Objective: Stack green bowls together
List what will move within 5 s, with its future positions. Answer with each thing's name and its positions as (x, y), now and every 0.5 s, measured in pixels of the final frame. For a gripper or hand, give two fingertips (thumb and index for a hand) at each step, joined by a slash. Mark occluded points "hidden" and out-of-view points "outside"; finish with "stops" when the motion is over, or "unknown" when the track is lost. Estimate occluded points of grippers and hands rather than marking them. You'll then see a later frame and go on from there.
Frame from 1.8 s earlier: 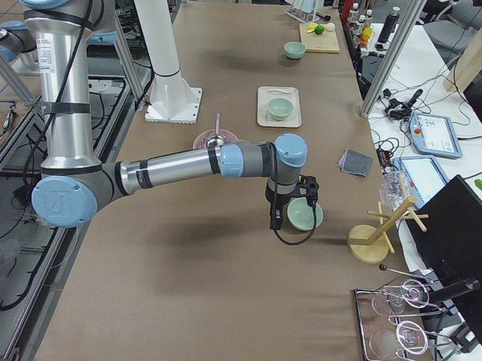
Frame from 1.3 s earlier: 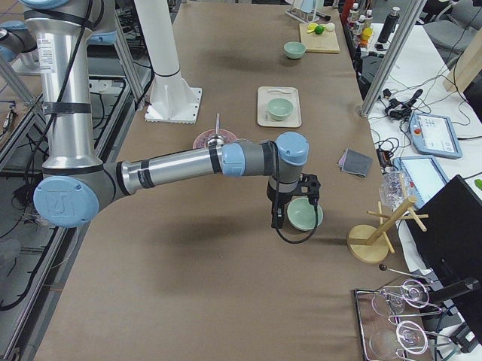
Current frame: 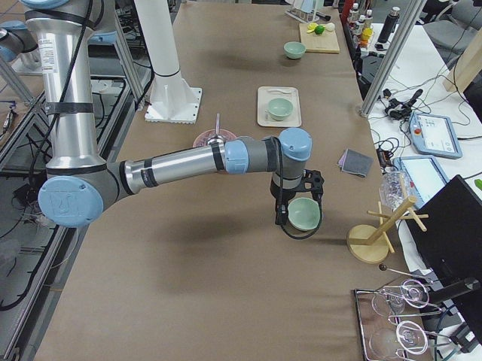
green bowl: (294, 50) (294, 50) (294, 50) (294, 50) (294, 50) (294, 50) (294, 50) (294, 49) (294, 45) (299, 41) (303, 37)
robot's left gripper: outside outside outside outside (292, 1)/(291, 8) (296, 30)/(297, 36) (294, 44)/(294, 50) (291, 49)/(291, 50) (296, 40)/(296, 40) (303, 34)/(303, 34) (303, 33)/(303, 34)
robot's right gripper: (278, 199)/(279, 223) (279, 199)/(280, 223) (277, 201)/(278, 225) (281, 203)/(282, 227) (286, 202)/(287, 226) (288, 202)/(289, 225) (289, 202)/(291, 226) (290, 201)/(292, 224) (293, 199)/(296, 222) (305, 216)/(311, 239) (310, 219)/(316, 240)

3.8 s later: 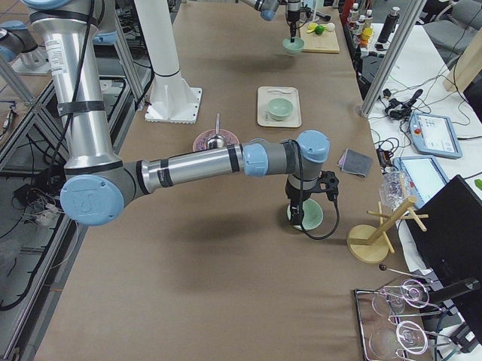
green bowl: (305, 214) (305, 214) (305, 214) (305, 214) (305, 214) (305, 214) (308, 197) (310, 187) hidden hidden hidden
green bowl: (293, 46) (297, 42) (302, 39) (306, 35) (306, 34) (306, 34) (306, 34) (302, 42) (295, 59) (288, 76) (285, 90)
hand on the left: outside outside outside outside outside outside outside outside outside (63, 174)/(59, 178) (45, 170)/(41, 174)
robot's left gripper: (293, 43)/(293, 44) (301, 35)/(301, 36) (303, 34)/(304, 34) (303, 33)/(303, 34) (303, 33)/(303, 33) (302, 33)/(303, 33) (302, 32)/(302, 33) (300, 39)/(301, 39) (293, 60)/(293, 60) (285, 75)/(285, 75) (283, 90)/(283, 90)
robot's right gripper: (291, 199)/(294, 223) (301, 206)/(305, 229) (309, 222)/(316, 244) (309, 215)/(315, 236) (303, 221)/(308, 238) (300, 225)/(303, 236) (305, 216)/(305, 217) (312, 194)/(312, 195) (313, 177)/(313, 178) (312, 173)/(312, 174) (312, 172)/(312, 173)

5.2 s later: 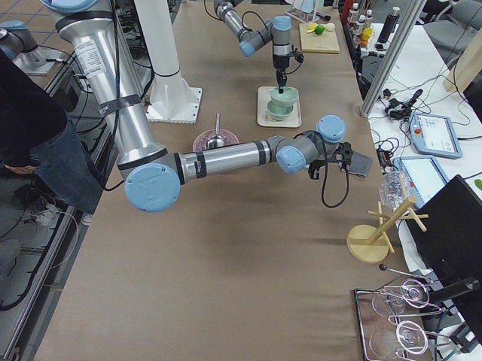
green bowl: (284, 96) (283, 98) (281, 100) (281, 103) (281, 105) stops
hand on the left: (35, 168)/(31, 172) (32, 164)/(28, 168) (29, 160)/(25, 164) stops
robot's left gripper: (282, 94)/(282, 94) (280, 97)/(280, 97) (279, 97)/(279, 98) (279, 98)/(280, 98) (281, 98)/(281, 100) (283, 80)/(287, 84) (292, 46)/(296, 49) (295, 32)/(298, 35) stops
robot's right gripper: (311, 171)/(311, 172) (311, 171)/(311, 172) (311, 171)/(311, 172) (311, 171)/(311, 172) (311, 169)/(311, 170) (311, 153)/(311, 154) (300, 121)/(300, 121) (283, 106)/(283, 107) (276, 105)/(276, 106) (277, 108)/(277, 109) (279, 110)/(278, 111)

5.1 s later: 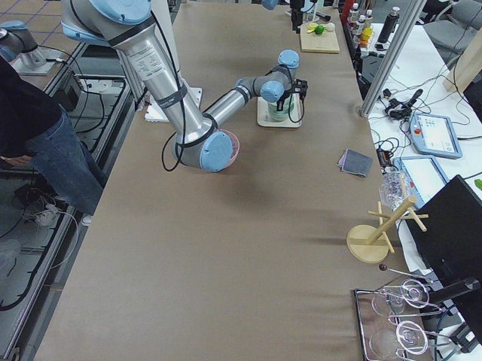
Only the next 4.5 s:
robot's left gripper: (295, 33)/(298, 35) (295, 33)/(298, 35) (295, 32)/(299, 34) (297, 16)/(299, 20) outside/(292, 3) outside stops
robot's right gripper: (279, 111)/(279, 111) (280, 111)/(280, 112) (286, 102)/(284, 115) (292, 104)/(291, 119) (291, 147)/(293, 164) (272, 188)/(273, 210) (263, 205)/(262, 229) (266, 227)/(267, 253) stops

